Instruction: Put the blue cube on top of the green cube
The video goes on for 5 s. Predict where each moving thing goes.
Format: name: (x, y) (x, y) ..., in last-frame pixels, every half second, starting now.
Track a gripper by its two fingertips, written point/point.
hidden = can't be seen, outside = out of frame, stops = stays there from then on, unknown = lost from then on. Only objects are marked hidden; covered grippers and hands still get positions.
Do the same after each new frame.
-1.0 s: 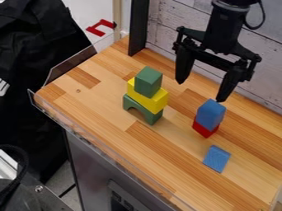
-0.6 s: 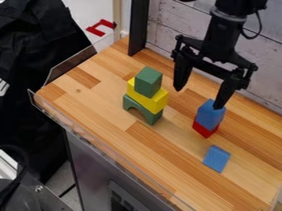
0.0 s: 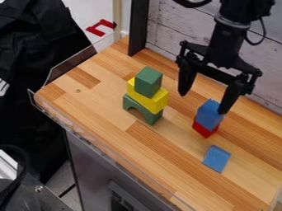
blue cube: (211, 115) (211, 115) (211, 115) (211, 115) (211, 115) (201, 102) (183, 79) (164, 59) (142, 49) (146, 57) (148, 62)
black robot gripper: (182, 96)/(221, 114) (182, 106)/(220, 125) (184, 111)/(220, 130) (189, 117)/(225, 135) (193, 120)/(223, 135) (183, 107)/(209, 119) (164, 85)/(191, 96) (145, 66)/(172, 76) (124, 57)/(150, 66) (128, 65)/(154, 73) (130, 69)/(156, 76)

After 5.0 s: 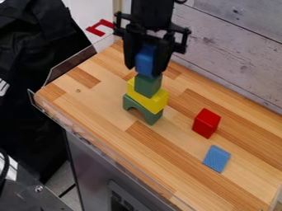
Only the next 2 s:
blue cube: (148, 62) (149, 68) stops
black robot gripper: (130, 69)/(156, 76) (130, 76)/(156, 84) (129, 77)/(158, 87) (126, 70)/(163, 81) (143, 37)/(184, 53)

